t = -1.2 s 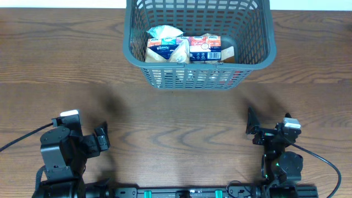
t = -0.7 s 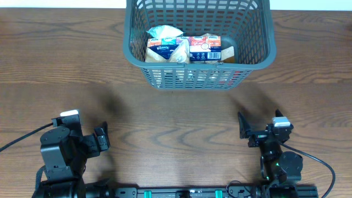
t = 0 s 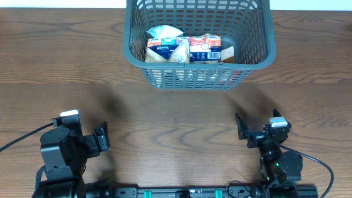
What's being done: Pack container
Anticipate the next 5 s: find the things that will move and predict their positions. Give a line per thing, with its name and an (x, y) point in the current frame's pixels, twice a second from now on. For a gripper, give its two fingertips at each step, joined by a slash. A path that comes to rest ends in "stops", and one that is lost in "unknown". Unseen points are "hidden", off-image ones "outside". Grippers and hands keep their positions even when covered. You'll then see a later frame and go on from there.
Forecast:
robot's left gripper: (66, 132)/(99, 126) (66, 132)/(99, 126) (66, 108)/(100, 105) (69, 96)/(104, 94) (76, 104)/(109, 102) (81, 110)/(112, 109) (86, 112)/(116, 112) stops

